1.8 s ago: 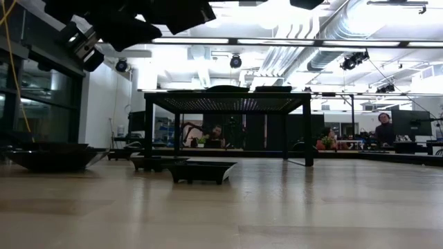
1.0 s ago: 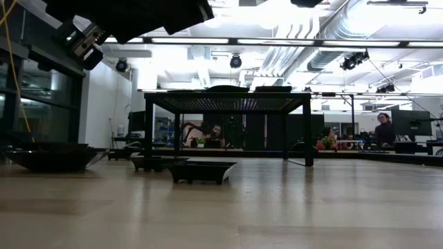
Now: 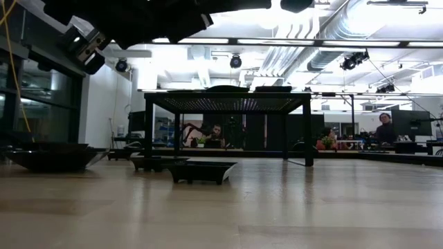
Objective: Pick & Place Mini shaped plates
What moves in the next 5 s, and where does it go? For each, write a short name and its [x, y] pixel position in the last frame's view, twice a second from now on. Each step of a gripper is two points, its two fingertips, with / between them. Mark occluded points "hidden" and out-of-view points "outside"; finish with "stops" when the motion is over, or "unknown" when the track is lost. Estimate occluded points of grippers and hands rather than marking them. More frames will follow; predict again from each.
black mini footed plate: [181, 19] [183, 21] [186, 24] [204, 43] [190, 47] [188, 61] [185, 74] [184, 81] [183, 83] stops
robot's left gripper: [168, 29]/[168, 29] [167, 30]/[167, 30] [171, 35]/[171, 35] [189, 46]/[189, 46] [177, 47]/[177, 47] [174, 58]/[174, 58] [175, 72]/[175, 72] [175, 76]/[175, 76] [175, 78]/[175, 78] [176, 81]/[176, 81] [176, 82]/[176, 82]
robot's right gripper: [198, 13]/[188, 6] [202, 14]/[189, 8] outside outside outside outside [294, 9]/[283, 15] [290, 9]/[281, 16] [288, 5]/[279, 13] stops

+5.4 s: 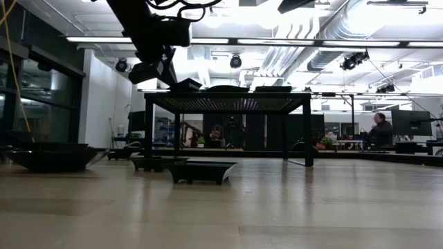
robot's left gripper: [176, 83]/[176, 83] [177, 81]/[176, 84] [179, 75]/[177, 81] [182, 62]/[179, 66] [163, 25]/[160, 27] [135, 4]/[128, 4] [132, 6]/[125, 7] stops
robot's right gripper: [288, 5]/[279, 12] [288, 4]/[279, 12] [288, 5]/[279, 12] [292, 4]/[282, 13] [310, 6]/[294, 18] [300, 29]/[272, 33] [277, 141]/[249, 115] [262, 161]/[228, 138] [252, 167]/[218, 145] [240, 180]/[208, 157] [235, 177]/[219, 165]

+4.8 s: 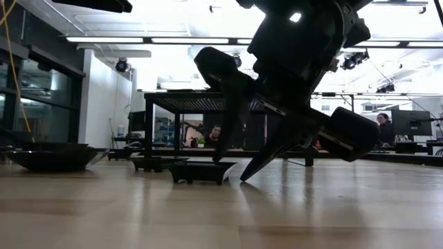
black mini footed plate: [199, 172] [199, 172] [199, 172] [199, 172] [199, 171] [195, 155] [188, 91] [188, 24] [184, 19] [181, 14] [178, 7]
robot's left gripper: [131, 7]/[124, 7] [131, 7]/[124, 7] [131, 7]/[124, 7] [131, 7]/[124, 7] [131, 7]/[124, 7] [131, 7]/[124, 7] [131, 8]/[124, 8] [139, 24]/[129, 34] [154, 19]/[146, 32] [153, 13]/[144, 26] outside/[142, 9]
robot's right gripper: [238, 179]/[215, 162] [233, 175]/[224, 169] [230, 173]/[227, 171] [231, 171]/[228, 169] [230, 167]/[229, 167] [225, 153]/[225, 153] [219, 86]/[219, 86] [211, 23]/[211, 23] [208, 15]/[208, 15] [203, 7]/[203, 7] [199, 2]/[199, 2]

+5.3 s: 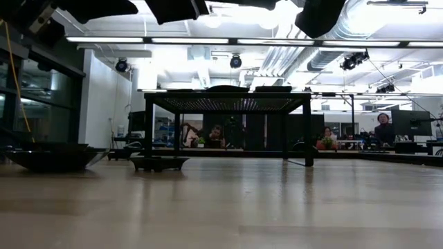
black mini footed plate: [176, 3] [173, 3] [171, 2] [168, 1] [171, 2] [174, 2] [186, 14] [185, 26] [184, 48] [185, 62] [187, 71]
robot's left gripper: outside/[139, 7] outside outside outside outside outside [162, 7]/[162, 7] [169, 25]/[169, 25] [175, 48]/[175, 48] [173, 55]/[173, 55] [173, 67]/[173, 67]
robot's right gripper: outside outside outside outside outside [198, 2]/outside [209, 19]/[205, 4] [238, 31]/[239, 18] [234, 45]/[241, 38] [223, 57]/[231, 55] [215, 58]/[224, 57]

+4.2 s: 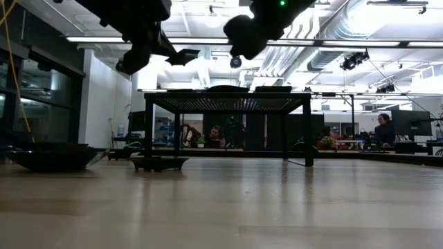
black mini footed plate: [183, 57] [186, 66] [188, 75] [188, 82] [185, 87] [184, 89] stops
robot's left gripper: [174, 52]/[174, 52] [171, 63]/[171, 63] [180, 72]/[180, 72] [181, 79]/[181, 79] [180, 80]/[180, 80] [179, 81]/[179, 81] [179, 80]/[178, 83] [179, 79]/[178, 83] [183, 74]/[182, 78] [182, 72]/[181, 75] [179, 59]/[174, 69]
robot's right gripper: [232, 53]/[239, 47] [220, 58]/[228, 56] [214, 60]/[222, 59] [216, 64]/[223, 63] stops

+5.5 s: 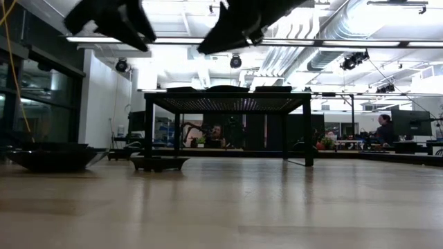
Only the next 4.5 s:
black mini footed plate: [159, 164] [159, 164] [159, 164] [159, 164] [159, 164] [159, 164] [158, 163] [155, 147] [156, 97] [165, 41]
robot's left gripper: [153, 37]/[147, 47] [131, 45]/[127, 57] [113, 49]/[111, 60] [111, 47]/[107, 56] [111, 49]/[106, 58] [111, 50]/[105, 59] [110, 52]/[103, 61] [109, 53]/[102, 62] stops
robot's right gripper: [199, 51]/[204, 52] [193, 89]/[186, 82] [178, 110]/[172, 101] [179, 149]/[169, 138] [181, 170]/[169, 159] [179, 167]/[172, 162] [176, 163]/[176, 162] [171, 153]/[171, 153] [174, 92]/[174, 92] [178, 38]/[178, 38]

